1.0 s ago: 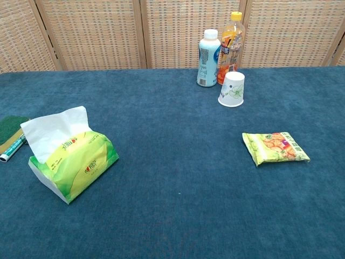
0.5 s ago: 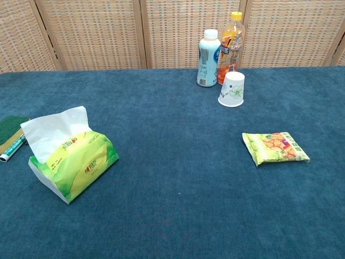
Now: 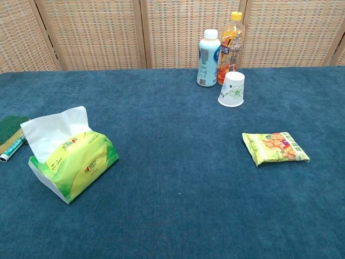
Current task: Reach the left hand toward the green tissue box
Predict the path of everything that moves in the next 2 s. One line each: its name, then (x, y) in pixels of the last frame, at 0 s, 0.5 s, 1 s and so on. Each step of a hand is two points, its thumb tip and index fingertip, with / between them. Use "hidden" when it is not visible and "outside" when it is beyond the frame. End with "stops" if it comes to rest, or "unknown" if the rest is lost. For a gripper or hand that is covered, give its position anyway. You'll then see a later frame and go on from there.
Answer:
robot hand: outside outside (50, 137)/(59, 82) (64, 122)/(64, 107) (67, 107)/(63, 104)

